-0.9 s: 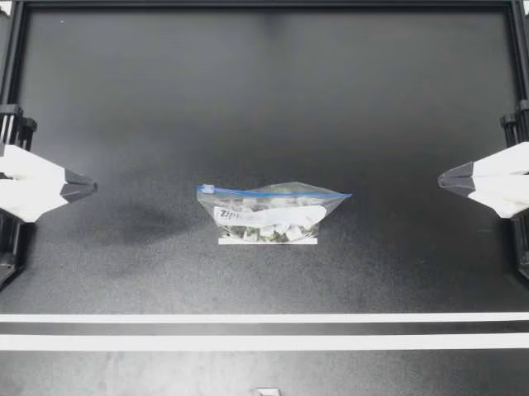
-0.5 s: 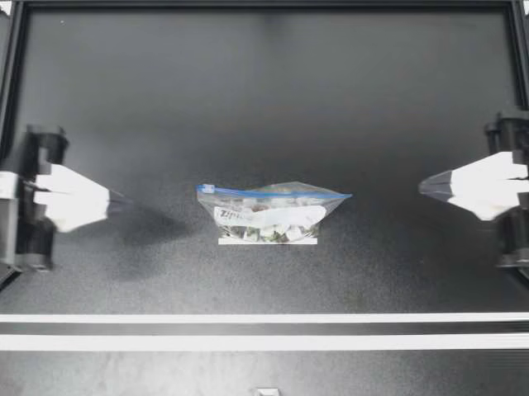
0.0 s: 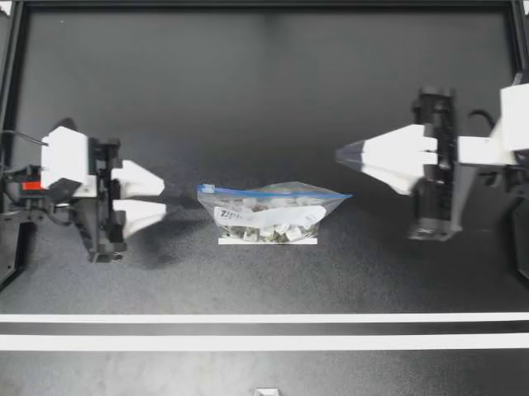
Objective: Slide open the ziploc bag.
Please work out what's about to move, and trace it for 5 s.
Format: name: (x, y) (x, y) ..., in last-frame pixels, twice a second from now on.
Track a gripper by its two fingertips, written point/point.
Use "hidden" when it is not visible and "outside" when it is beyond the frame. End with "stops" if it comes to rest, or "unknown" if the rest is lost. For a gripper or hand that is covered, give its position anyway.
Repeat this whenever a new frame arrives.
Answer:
left gripper: (180, 191)/(182, 203) (202, 179)/(206, 212) (207, 189)/(209, 199) (209, 193)/(210, 197) (209, 193)/(210, 197) (209, 194)/(210, 198) (204, 196)/(205, 199) (202, 195)/(203, 199) (202, 190)/(203, 199) (202, 184)/(204, 199) (202, 181)/(204, 200)
right gripper: (336, 153)/(336, 158) (246, 143)/(245, 159) (211, 158)/(206, 178) (205, 173)/(201, 198) (206, 183)/(203, 198) (218, 191)/(216, 198) (268, 194)/(267, 201) (312, 192)/(312, 199) (325, 189)/(324, 197) (331, 187)/(330, 196) (335, 186)/(333, 195)

